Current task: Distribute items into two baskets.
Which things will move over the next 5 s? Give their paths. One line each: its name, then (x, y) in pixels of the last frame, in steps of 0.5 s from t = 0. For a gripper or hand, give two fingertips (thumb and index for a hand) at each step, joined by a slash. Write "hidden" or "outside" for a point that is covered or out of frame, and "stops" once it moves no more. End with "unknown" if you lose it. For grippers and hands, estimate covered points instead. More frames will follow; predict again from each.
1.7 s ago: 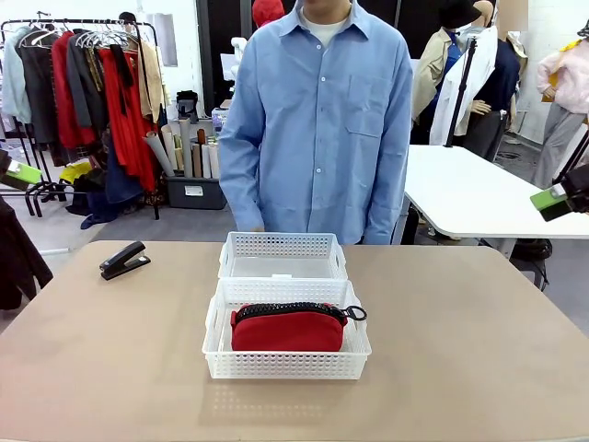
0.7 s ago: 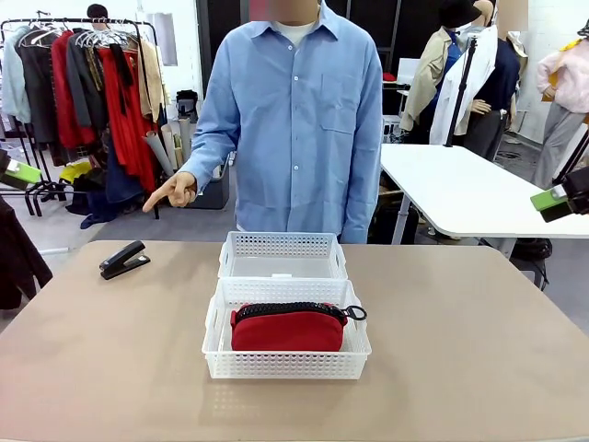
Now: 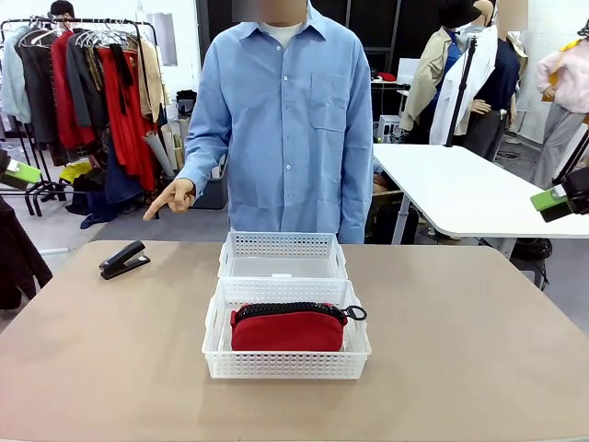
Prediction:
hand on the left: (178, 203)/(144, 219) (179, 203)/(146, 219) (182, 202)/(150, 217) (191, 200)/(158, 215) (196, 199)/(164, 213) (199, 198)/(166, 211) (201, 197)/(169, 210) (200, 196)/(168, 209) (198, 197)/(166, 209) (196, 198)/(163, 211) (193, 200)/(161, 214)
robot's left gripper: (37, 179)/(28, 184) (37, 179)/(28, 184) (38, 179)/(28, 185) (70, 191)/(60, 194) (94, 203)/(78, 199) (104, 224)/(92, 213) (106, 235)/(98, 221) (113, 249)/(109, 233) (117, 256)/(114, 238) (124, 266)/(121, 248) (128, 270)/(125, 252)

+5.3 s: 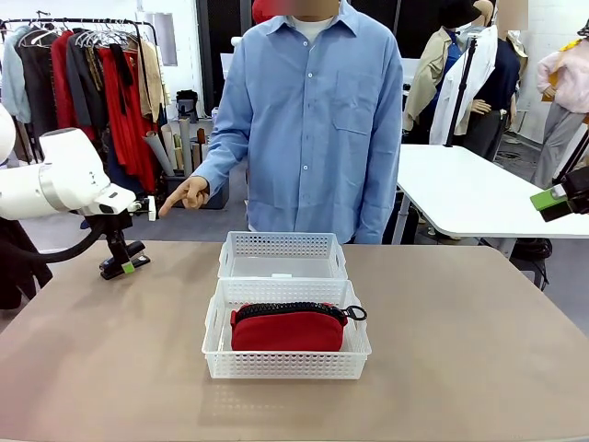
black stapler: (124, 261) (125, 261) (126, 261) (126, 258) (124, 239) (108, 202) (106, 195) stops
hand on the left: (191, 201)/(159, 215) (193, 201)/(162, 216) (202, 203)/(175, 216) (245, 227)/(237, 230) outside outside outside outside (295, 207)/(287, 222) (298, 197)/(282, 225) (293, 196)/(279, 222)
robot's left gripper: (129, 271)/(127, 253) (127, 270)/(126, 258) (127, 268)/(126, 261) (128, 268)/(126, 262) (128, 240)/(126, 235) (109, 207)/(107, 201) (106, 199)/(105, 193) stops

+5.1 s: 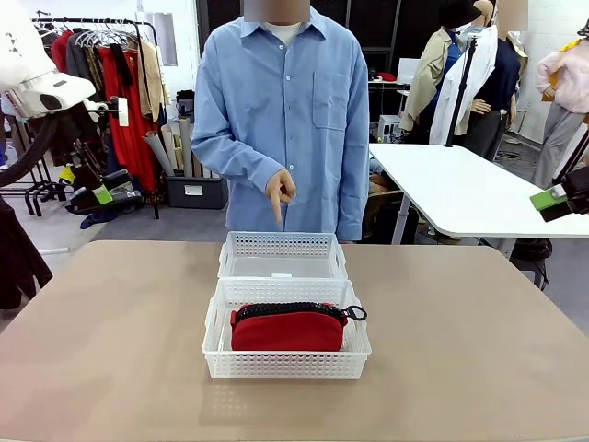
black stapler: (105, 192) (136, 200) (166, 207) (197, 215) (226, 224) (253, 233) (273, 240) (281, 246) (278, 259) (277, 268) (277, 271)
hand on the left: (292, 195)/(279, 222) (295, 196)/(281, 223) (298, 198)/(283, 224) (301, 199)/(285, 226) (304, 200)/(288, 226) (305, 200)/(291, 226) (303, 199)/(289, 224) (301, 198)/(288, 223) (300, 198)/(285, 224) (299, 198)/(282, 224) (295, 200)/(280, 224)
robot's left gripper: (107, 201)/(106, 195) (126, 206)/(126, 200) (168, 216)/(169, 210) (199, 223)/(201, 216) (230, 233)/(232, 226) (256, 240)/(258, 234) (278, 246)/(278, 239) (282, 253)/(282, 246) (279, 268)/(279, 260) (278, 275)/(278, 268) (280, 279)/(280, 272)

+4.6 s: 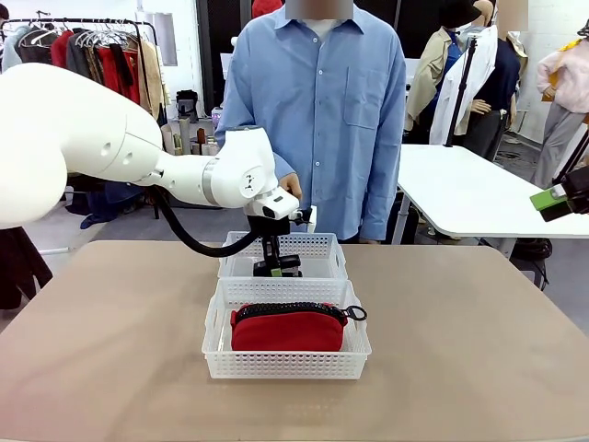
hand on the left: (298, 198)/(282, 224) (294, 200)/(280, 224) (292, 202)/(279, 224) outside (227, 248)/(222, 258) stops
robot's left gripper: (278, 277)/(279, 269) (280, 279)/(280, 271) (278, 275)/(279, 258) (271, 258)/(271, 237) (267, 257)/(267, 237) (268, 257)/(268, 237) (268, 257)/(268, 237) (248, 226)/(244, 207) (184, 177)/(172, 165) (117, 176)/(108, 169) (89, 189)/(84, 183)

